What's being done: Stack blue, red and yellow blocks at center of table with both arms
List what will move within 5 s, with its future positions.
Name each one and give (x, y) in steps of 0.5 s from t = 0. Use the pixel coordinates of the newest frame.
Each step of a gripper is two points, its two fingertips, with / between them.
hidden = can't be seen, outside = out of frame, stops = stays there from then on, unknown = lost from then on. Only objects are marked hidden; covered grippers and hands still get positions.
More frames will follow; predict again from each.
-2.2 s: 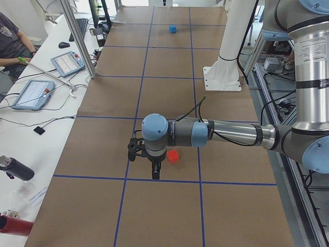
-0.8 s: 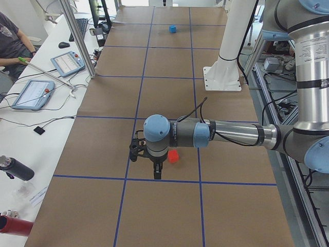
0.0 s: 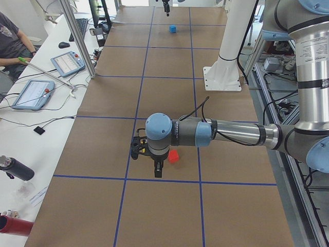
blue block: (173, 29) (173, 29) (173, 29) (173, 29) (173, 29) (173, 29) (173, 29) (168, 32) (160, 38) (153, 46) (150, 60)
robot's left gripper: (159, 174)/(160, 155) (158, 172)/(160, 154) (158, 172)/(160, 154) (158, 172)/(160, 153) (158, 171)/(160, 153) (158, 171)/(160, 153) (158, 171)/(160, 153) (158, 171)/(160, 152) (156, 169)/(157, 150) (152, 165)/(153, 147) (149, 164)/(151, 146)
robot's right gripper: (168, 19)/(166, 15) (172, 23)/(169, 19) (174, 28)/(170, 23) (175, 29)/(172, 25) (174, 30)/(171, 26) (174, 32)/(170, 28) (173, 32)/(171, 30) (172, 33)/(170, 31) (160, 38)/(158, 36) (152, 53)/(152, 49) (151, 69)/(151, 65)

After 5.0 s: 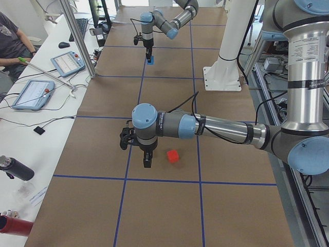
blue block: (150, 60) (151, 65) (153, 70) (154, 73) stops
robot's left gripper: (149, 164)/(151, 146) (149, 164)/(151, 146) (149, 163)/(150, 145) (149, 163)/(150, 145) (149, 163)/(150, 145) (149, 163)/(150, 145) (147, 158)/(148, 141) (144, 151)/(145, 137) (154, 159)/(153, 145) (166, 162)/(162, 148) (173, 163)/(168, 150)
robot's right gripper: (150, 69)/(151, 65) (152, 75)/(153, 71) (153, 75)/(154, 71) (153, 76)/(153, 73) (154, 78)/(154, 74) (154, 78)/(154, 74) (152, 76)/(153, 69) (155, 62)/(156, 57) (157, 53)/(159, 49) (158, 51)/(159, 47) (158, 51)/(160, 46)

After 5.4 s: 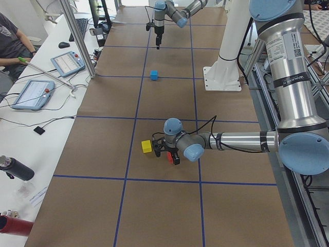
red block: (173, 156) (170, 145) (167, 134) (164, 120) (158, 99) (149, 72) (150, 68) (153, 69) stops
robot's left gripper: (175, 163)/(170, 149) (175, 162)/(172, 150) (173, 153)/(171, 145) (163, 117)/(162, 110) (154, 80)/(155, 75) (148, 71)/(149, 67) (152, 72)/(153, 68) stops
robot's right gripper: (158, 51)/(160, 46) (158, 51)/(160, 46) (158, 50)/(159, 45) (156, 45)/(157, 40) (155, 36)/(156, 31) (155, 33)/(156, 28) stops

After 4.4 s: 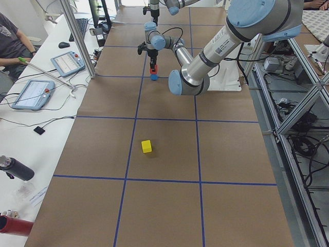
robot's left gripper: (154, 72)/(155, 68) (154, 72)/(155, 68) (154, 73)/(155, 68) (154, 73)/(155, 69) (154, 73)/(155, 69) (154, 73)/(155, 69) (154, 73)/(155, 69) (154, 73)/(156, 66) (153, 71)/(155, 63) (145, 94)/(148, 84) (141, 129)/(143, 117)

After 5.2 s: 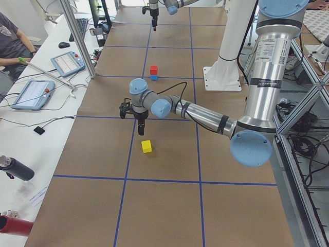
yellow block: (147, 147) (147, 147) (147, 147) (146, 147) (146, 145) (148, 118) (150, 90) (152, 68) (152, 66) stops
robot's left gripper: (142, 135)/(143, 122) (142, 146)/(142, 133) (143, 151)/(142, 138) (147, 150)/(146, 138) (148, 150)/(147, 141) (142, 127)/(142, 120) (148, 86)/(149, 80) (154, 70)/(154, 65) (155, 67)/(155, 63) stops

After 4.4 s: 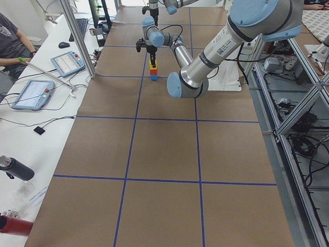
robot's left gripper: (154, 68)/(155, 63) (154, 67)/(154, 63) (154, 68)/(154, 63) (154, 68)/(155, 63) (154, 68)/(155, 63) (154, 68)/(155, 64) (154, 68)/(155, 63) (155, 68)/(155, 64) (155, 69)/(156, 61) (155, 67)/(156, 59) (152, 76)/(154, 67)

